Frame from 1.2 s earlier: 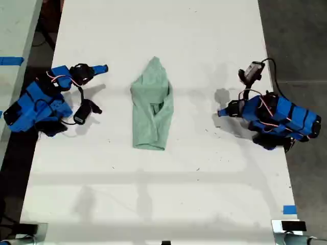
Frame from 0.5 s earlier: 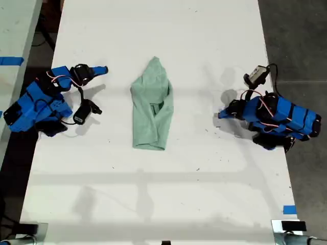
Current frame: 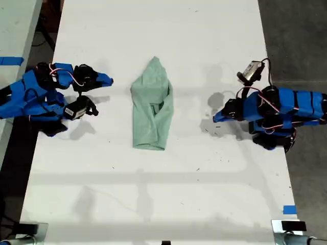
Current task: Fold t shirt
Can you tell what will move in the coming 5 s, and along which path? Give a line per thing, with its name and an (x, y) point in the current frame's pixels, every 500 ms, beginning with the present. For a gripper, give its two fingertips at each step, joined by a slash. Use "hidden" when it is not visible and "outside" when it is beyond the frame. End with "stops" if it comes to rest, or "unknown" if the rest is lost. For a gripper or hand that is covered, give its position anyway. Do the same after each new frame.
light green t-shirt: (152, 106) (152, 106) (152, 106) (152, 106) (152, 106) (154, 117) (160, 115) (165, 112) stops
robot's left gripper: (113, 81)/(113, 81) (140, 128)/(149, 127) (132, 149)/(141, 150) (138, 149)/(138, 149) (138, 149)/(139, 149) (146, 155)/(146, 155) (146, 135)/(147, 135) (146, 75)/(155, 73) (110, 53)/(110, 53) (116, 86)/(116, 86) (111, 92)/(111, 92)
robot's right gripper: (215, 120)/(215, 119) (186, 134)/(176, 134) (167, 142)/(156, 143) (167, 145)/(157, 147) (163, 144)/(159, 144) (168, 148)/(167, 148) (169, 132)/(169, 132) (183, 88)/(168, 87) (222, 86)/(221, 85) (221, 121)/(221, 121) (222, 120)/(217, 120)

